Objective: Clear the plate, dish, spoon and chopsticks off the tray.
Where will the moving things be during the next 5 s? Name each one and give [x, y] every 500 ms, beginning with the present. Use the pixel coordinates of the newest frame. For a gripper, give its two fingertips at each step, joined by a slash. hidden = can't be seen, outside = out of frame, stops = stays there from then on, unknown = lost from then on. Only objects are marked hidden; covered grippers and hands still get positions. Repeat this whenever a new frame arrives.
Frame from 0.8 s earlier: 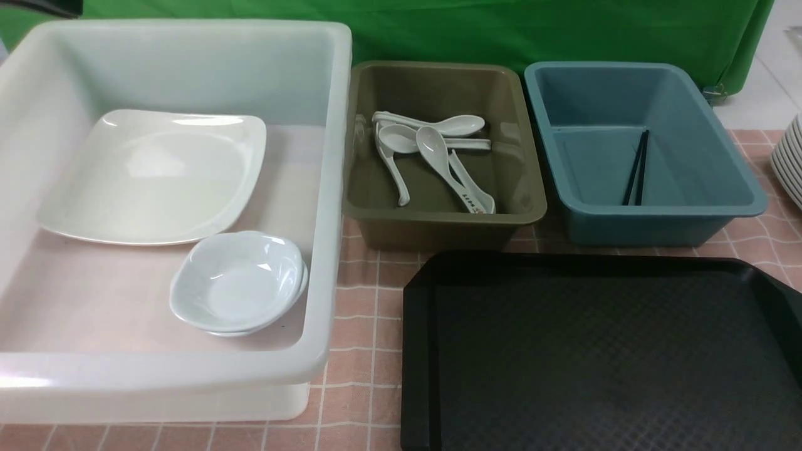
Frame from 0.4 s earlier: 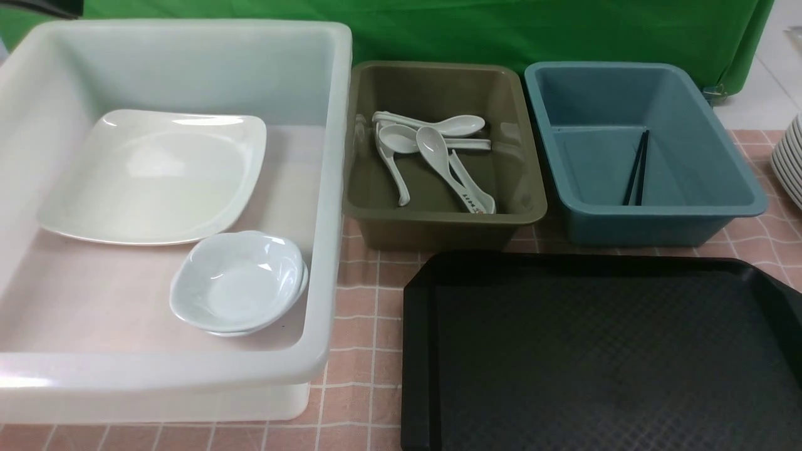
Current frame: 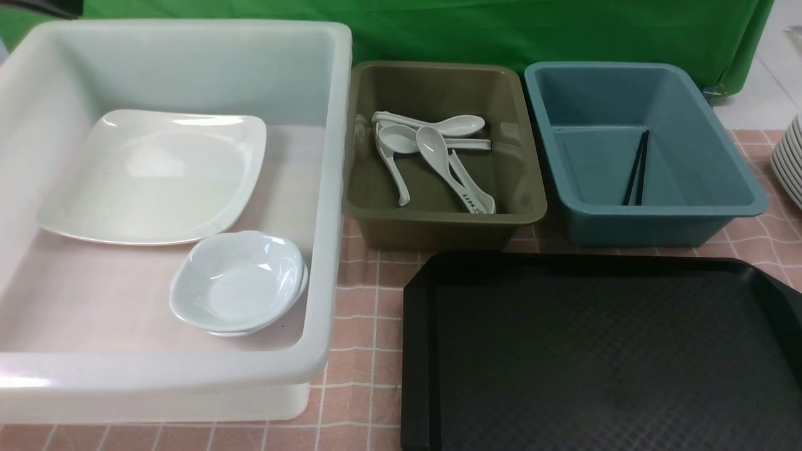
robot's left gripper: [75, 5]/[75, 5] outside [86, 15]/[87, 15] [59, 94]/[60, 94] [62, 136]/[62, 136] [66, 162]/[67, 162] [64, 266]/[64, 267] outside outside outside outside

